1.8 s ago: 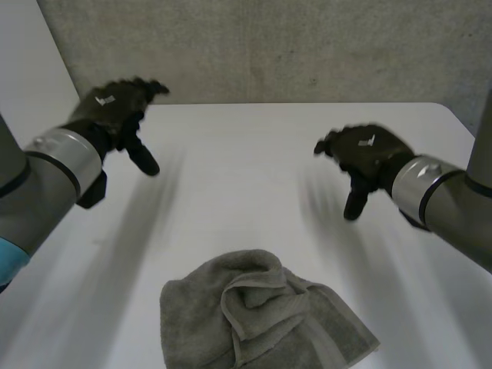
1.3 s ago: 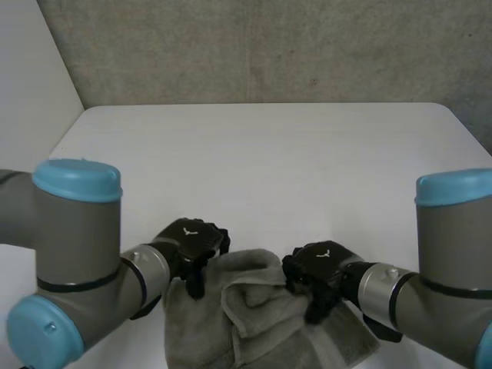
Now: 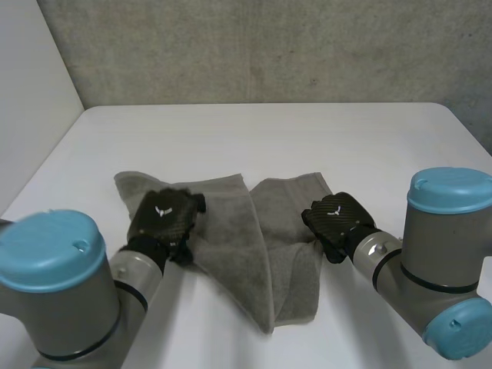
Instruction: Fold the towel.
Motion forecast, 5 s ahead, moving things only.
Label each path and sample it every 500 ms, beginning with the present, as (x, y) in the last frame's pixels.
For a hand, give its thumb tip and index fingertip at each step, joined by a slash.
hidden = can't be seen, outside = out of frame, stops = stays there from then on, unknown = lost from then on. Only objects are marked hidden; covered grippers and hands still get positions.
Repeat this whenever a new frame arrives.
grey towel: (242, 234) (253, 234) (261, 222) (260, 172) (270, 184) (273, 215) (273, 215) (275, 222) (288, 200) (299, 165) (309, 169)
left robot hand: (187, 261)/(203, 209) (224, 262)/(251, 224) (253, 234)/(285, 206) (237, 133)/(255, 98) (189, 190)/(205, 152) (199, 197)/(236, 146) (224, 211)/(261, 181) (167, 210)/(196, 180) (120, 167)/(142, 131) (112, 125)/(126, 90) (148, 171)/(156, 140)
right robot hand: (329, 256)/(309, 228) (342, 256)/(321, 228) (352, 239)/(332, 212) (351, 173)/(339, 146) (355, 179)/(343, 154) (371, 211)/(355, 186) (366, 224)/(349, 200) (385, 245)/(364, 222) (396, 197)/(377, 169) (388, 133)/(374, 103) (383, 150)/(366, 130)

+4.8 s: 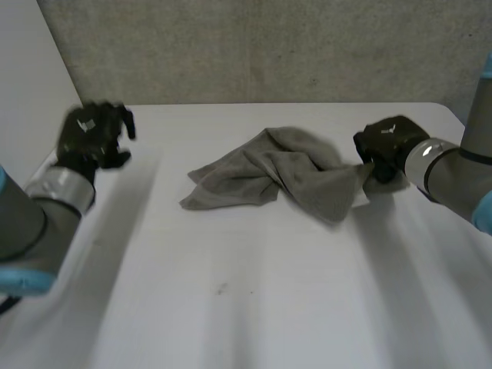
grey towel: (292, 173) (333, 162) (343, 160) (288, 169) (258, 229) (234, 50) (277, 208) (278, 208) (279, 204) (281, 212) (281, 214)
left robot hand: (126, 158)/(133, 136) (182, 191)/(192, 146) (199, 201)/(209, 165) (123, 132)/(129, 112) (141, 211)/(155, 192) (91, 19)/(96, 0) (146, 216)/(155, 197) (142, 208)/(150, 189) (143, 211)/(152, 192) (146, 219)/(156, 201) (147, 223)/(157, 204)
right robot hand: (377, 173)/(361, 154) (393, 115)/(374, 93) (405, 101)/(385, 77) (411, 164)/(392, 142) (392, 242)/(364, 220) (378, 77)/(364, 42) (383, 251)/(352, 211) (359, 280)/(331, 217) (358, 275)/(339, 230) (364, 291)/(347, 264) (355, 312)/(337, 271)

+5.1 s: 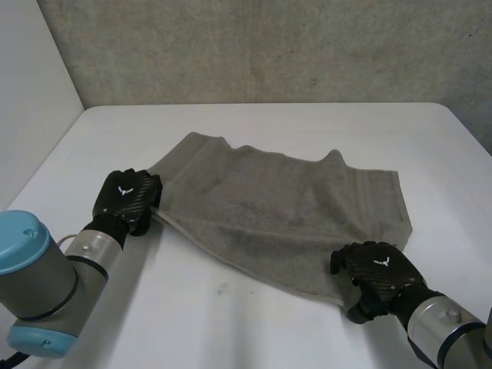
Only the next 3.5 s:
grey towel: (281, 214) (281, 207) (279, 208) (278, 207) (276, 208) (276, 208) (274, 210) (269, 217)
left robot hand: (148, 223)/(158, 204) (148, 223)/(158, 204) (149, 241)/(168, 187) (150, 250)/(166, 211) (121, 258)/(136, 221) (126, 249)/(141, 215) (118, 245)/(133, 214) (92, 238)/(108, 208)
right robot hand: (352, 317)/(334, 271) (365, 297)/(350, 263) (379, 288)/(361, 250) (405, 284)/(384, 244) (411, 281)/(391, 241) (410, 284)/(391, 244) (417, 284)/(394, 245) (434, 280)/(404, 241)

